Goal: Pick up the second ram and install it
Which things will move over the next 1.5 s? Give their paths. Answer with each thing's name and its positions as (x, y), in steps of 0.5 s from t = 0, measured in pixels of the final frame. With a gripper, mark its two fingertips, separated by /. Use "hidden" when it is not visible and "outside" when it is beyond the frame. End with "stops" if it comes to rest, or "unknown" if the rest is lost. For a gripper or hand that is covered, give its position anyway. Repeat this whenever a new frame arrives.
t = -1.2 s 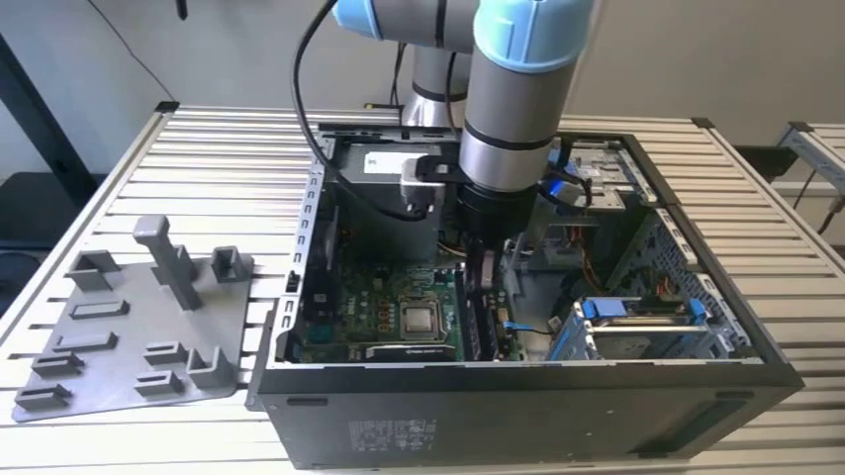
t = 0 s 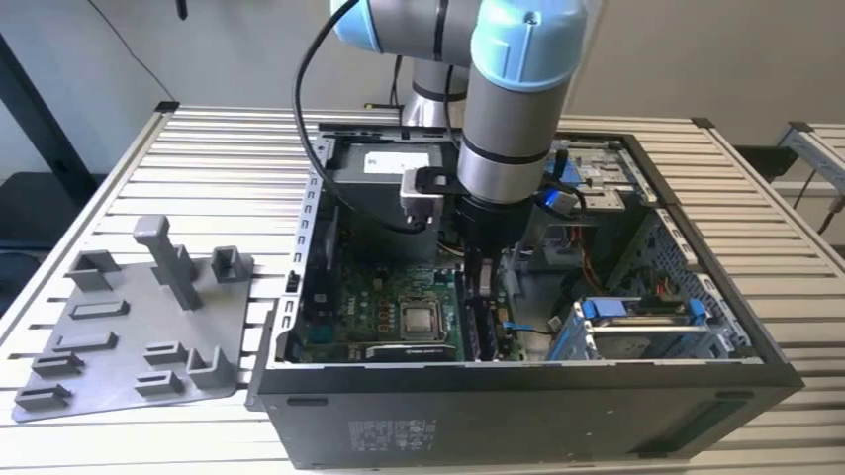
gripper: (472, 303)/(472, 303) (474, 293)/(474, 294) (477, 282)/(477, 282) (479, 272)/(479, 272)

